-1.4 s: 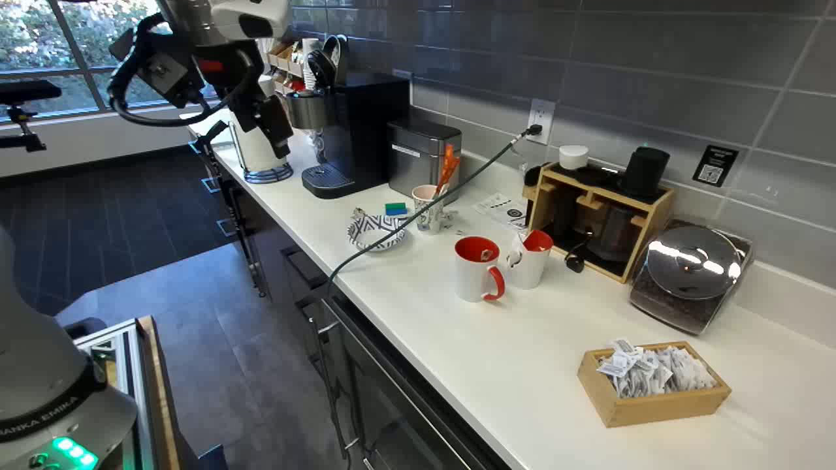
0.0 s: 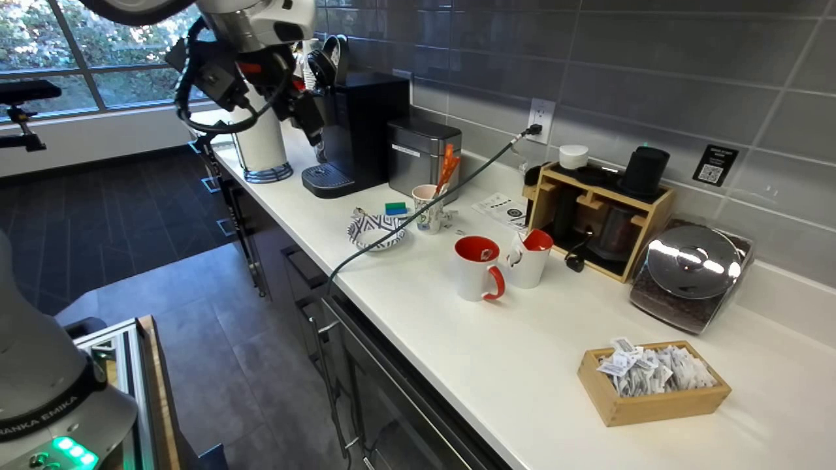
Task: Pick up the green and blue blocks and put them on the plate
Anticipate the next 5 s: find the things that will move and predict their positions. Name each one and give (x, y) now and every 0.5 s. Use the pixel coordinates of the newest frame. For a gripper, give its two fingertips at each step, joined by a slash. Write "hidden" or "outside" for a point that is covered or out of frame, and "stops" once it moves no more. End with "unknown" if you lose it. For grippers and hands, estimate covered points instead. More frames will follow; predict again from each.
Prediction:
gripper: (317, 145)/(287, 123) (342, 168)/(320, 147) (356, 167)/(337, 146) (375, 182)/(368, 163) (375, 193)/(371, 179) (375, 197)/(370, 184) (389, 202)/(383, 190) (398, 206)/(391, 193) (404, 213)/(397, 200) (402, 218)/(396, 204) (402, 219)/(399, 209)

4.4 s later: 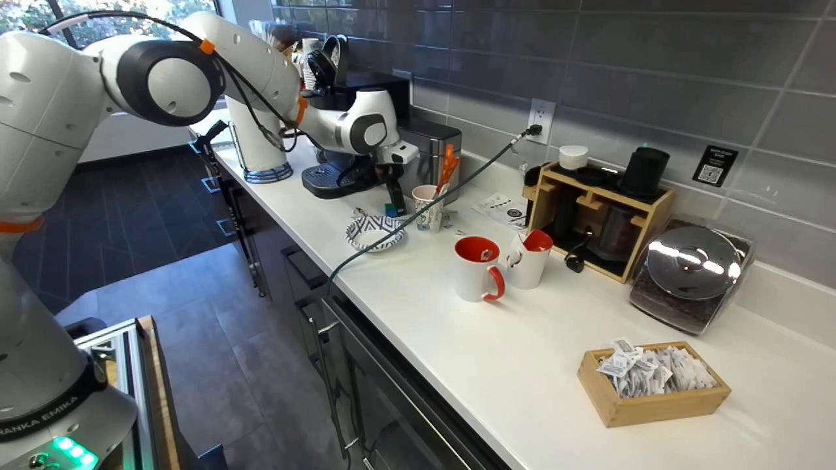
green and blue block stack: (396, 211) (396, 209) (393, 198) (382, 187) (371, 196) (361, 205) (354, 213) (357, 219) (362, 216) (367, 221) (374, 228)
gripper: (402, 217)/(396, 204) (402, 219)/(398, 209) (400, 215)/(399, 211) (388, 205)/(387, 203) (371, 200)/(371, 198) (365, 221)/(364, 218) (359, 231)/(359, 228) (365, 237)/(365, 234) (371, 231)/(371, 229) (377, 236)/(377, 231) (379, 239)/(379, 223)

